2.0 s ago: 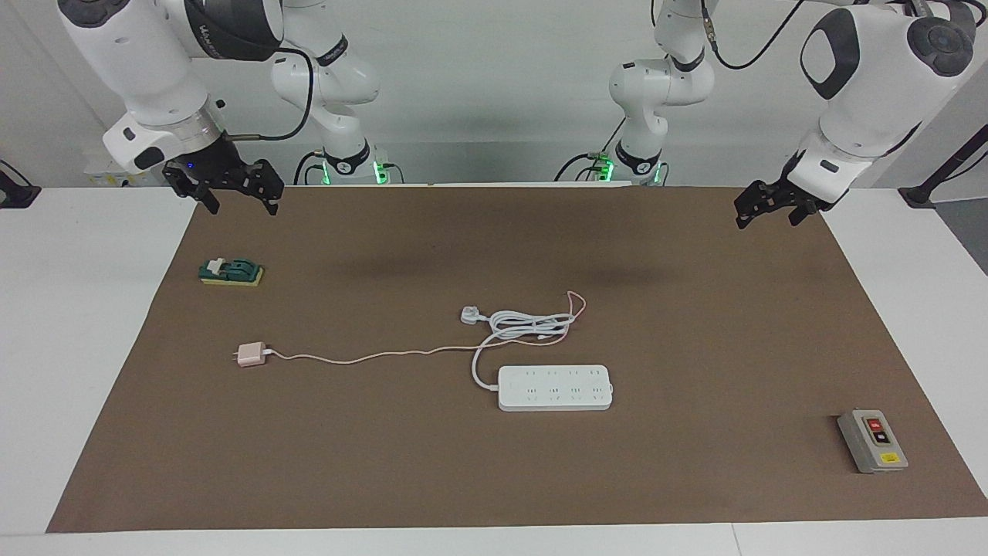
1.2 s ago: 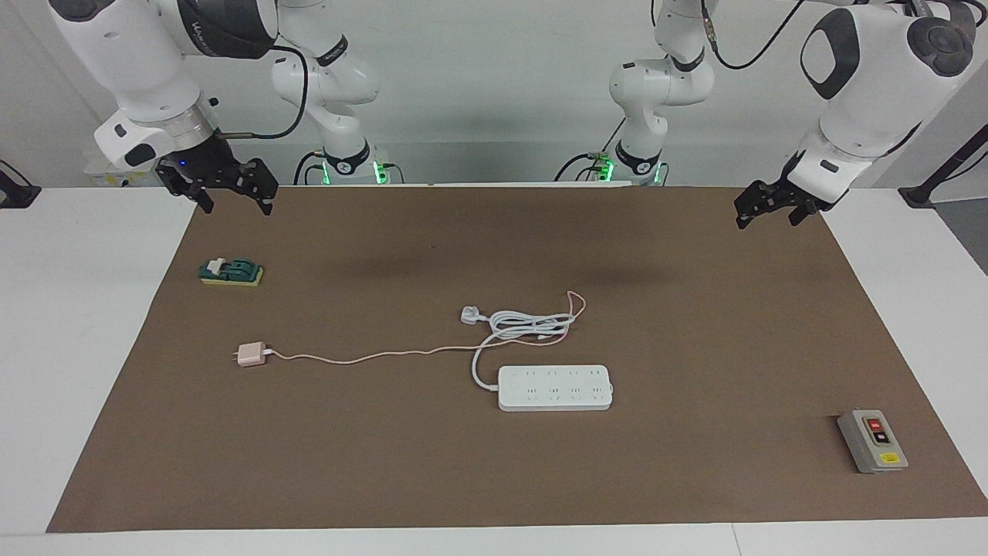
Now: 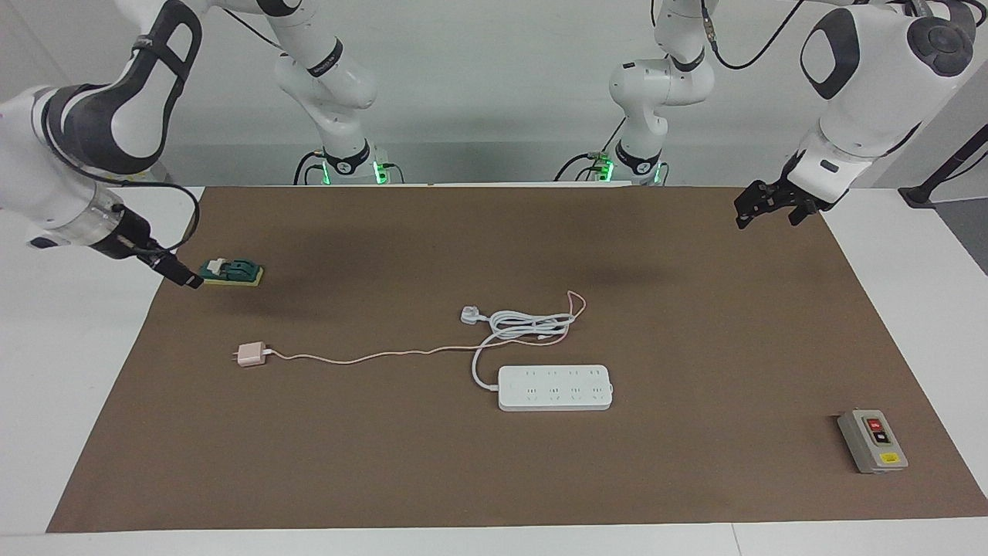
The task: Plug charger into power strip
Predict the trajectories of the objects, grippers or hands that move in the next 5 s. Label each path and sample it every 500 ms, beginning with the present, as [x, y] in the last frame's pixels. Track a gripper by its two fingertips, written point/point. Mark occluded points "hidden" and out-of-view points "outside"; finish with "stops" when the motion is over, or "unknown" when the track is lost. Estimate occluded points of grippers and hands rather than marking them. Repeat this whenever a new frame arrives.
pink charger: [250, 354] [250, 354] [250, 354] [250, 354] [250, 354] [250, 354] [251, 353] [265, 348] [324, 306] [439, 283] [528, 263]
robot's right gripper: [172, 261]/[198, 283] [206, 294]/[214, 325] [241, 322]/[241, 356] [262, 334]/[265, 370] [252, 337]/[254, 373] [251, 340]/[253, 371] [250, 349]/[250, 368] [264, 343]/[265, 363] [322, 299]/[326, 320] [432, 273]/[435, 296] [535, 253]/[538, 276]

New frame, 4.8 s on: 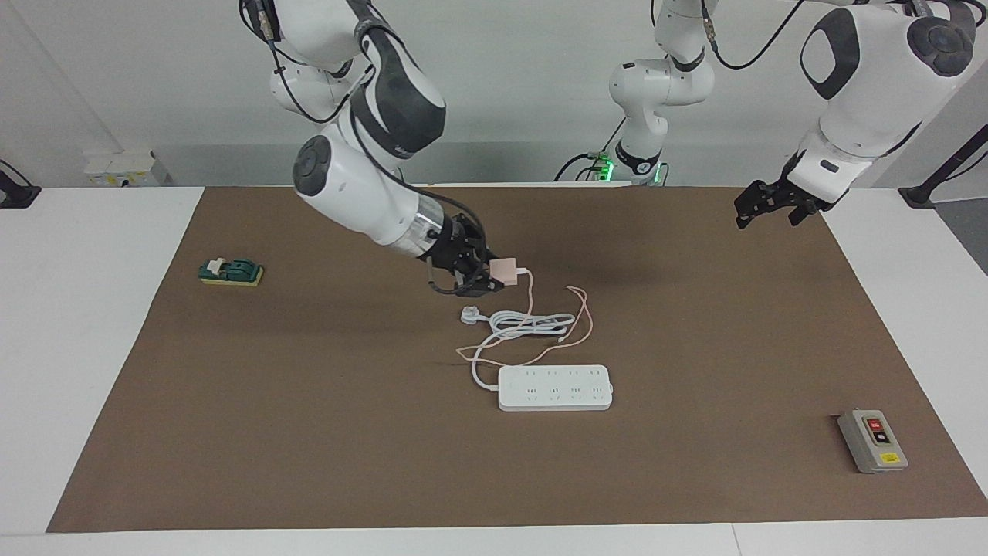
pink charger: [503, 270] [560, 254] [565, 258] [567, 262] [566, 265] stops
robot's left gripper: [743, 223]/[791, 219] [743, 223]/[791, 219] [742, 222]/[791, 218] [726, 221]/[768, 222] [679, 234]/[700, 251] [636, 236]/[642, 264] [588, 244]/[587, 271] [569, 239]/[566, 266] [562, 243]/[560, 263] [561, 255]/[561, 257] [561, 256]/[561, 256]
robot's right gripper: [496, 264]/[499, 287] [551, 248]/[555, 269] [559, 250]/[564, 271] [558, 256]/[562, 277] [556, 258]/[560, 279] stops

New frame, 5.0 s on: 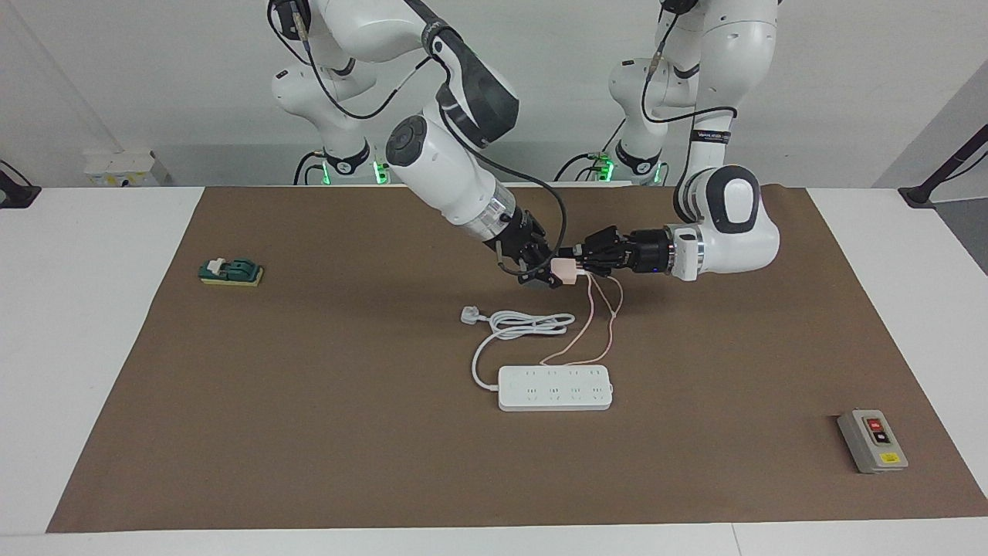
pink charger: [563, 270] [565, 270] [568, 267] [568, 267] [567, 266] [567, 266] [565, 264] [565, 266] [590, 285] [631, 319] [624, 350]
robot's left gripper: [561, 256]/[561, 256] [563, 251]/[562, 259] [584, 244]/[579, 273] [580, 253]/[577, 278] [574, 263]/[573, 274] [574, 263]/[573, 274] [574, 262]/[573, 273] [573, 262]/[573, 273] [596, 279]/[600, 290] [632, 309]/[644, 321] [619, 338]/[631, 352]
robot's right gripper: [554, 263]/[557, 284] [555, 263]/[558, 284] [558, 260]/[561, 281] [558, 260]/[561, 281] [557, 260]/[560, 281] [557, 260]/[560, 281] [556, 256]/[560, 284] [553, 248]/[559, 287] [547, 249]/[552, 289] [507, 248]/[508, 293] [470, 249]/[467, 296]

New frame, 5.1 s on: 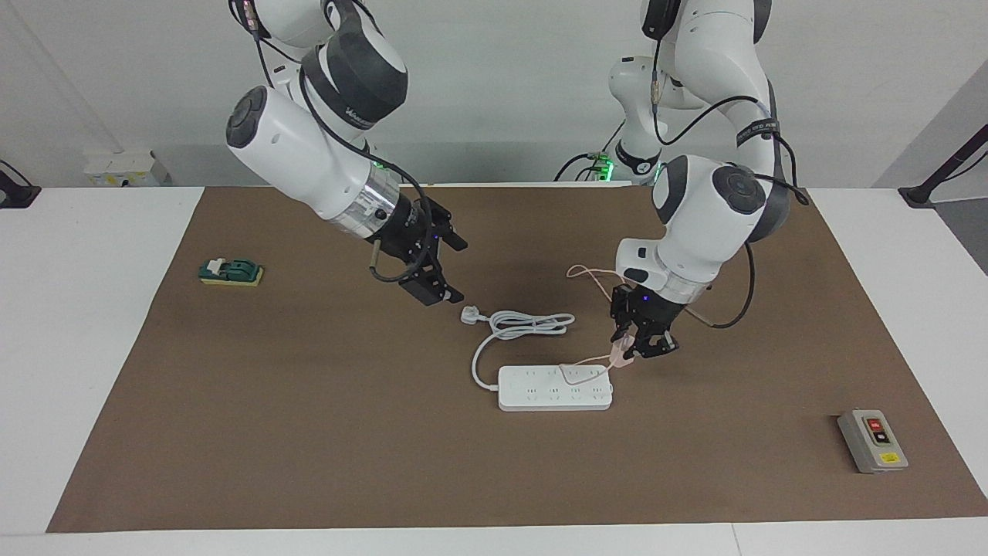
pink charger: [622, 354] [619, 361] [613, 363] [608, 364] [603, 365] [600, 365] stops
robot's left gripper: [618, 341]/[629, 355] [615, 350]/[623, 365] [610, 352]/[618, 367] [602, 354]/[609, 368] [601, 354]/[608, 368] [597, 354]/[604, 369] stops
robot's right gripper: [463, 249]/[459, 297] [419, 258]/[409, 307] [384, 259]/[372, 307] [340, 251]/[339, 292] [276, 244]/[299, 271] [234, 236]/[282, 249] [218, 218]/[273, 227] [214, 203]/[269, 208] [209, 194]/[265, 199] [197, 208]/[255, 214] [194, 209]/[253, 216]

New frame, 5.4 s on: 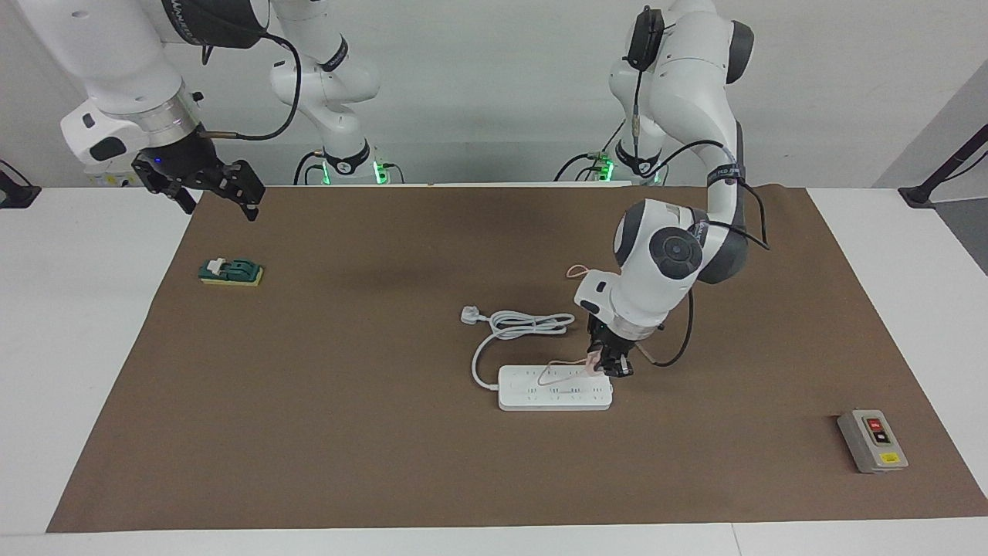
robot's left gripper: [594, 353]/[600, 368] [594, 359]/[600, 373] [594, 359]/[600, 373] [596, 359]/[600, 374] [596, 360]/[598, 375] [598, 362]/[600, 378] [618, 349]/[628, 391] [654, 277]/[685, 319] [711, 229]/[763, 251] [727, 217]/[783, 230] [743, 213]/[798, 216]
robot's right gripper: [193, 209]/[252, 216] [180, 208]/[238, 214] [178, 209]/[237, 215] [202, 200]/[258, 204] [202, 201]/[257, 205] [201, 201]/[257, 205] [202, 201]/[257, 206] [203, 202]/[259, 205] [206, 202]/[262, 205] [215, 203]/[272, 204] [221, 203]/[278, 204]

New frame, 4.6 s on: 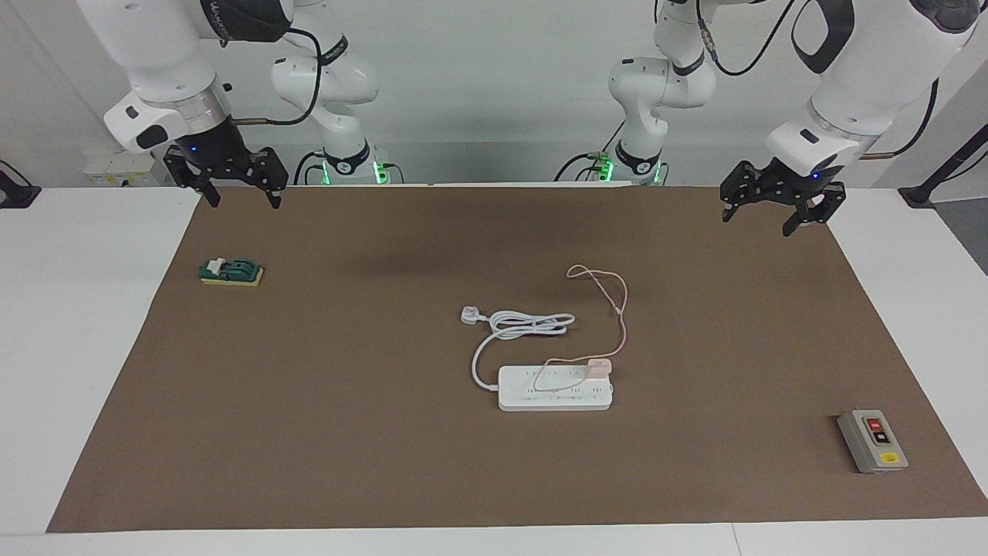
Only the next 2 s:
robot's left gripper: [729, 217]/[785, 229] [747, 209]/[801, 211] [769, 196]/[822, 196] stops

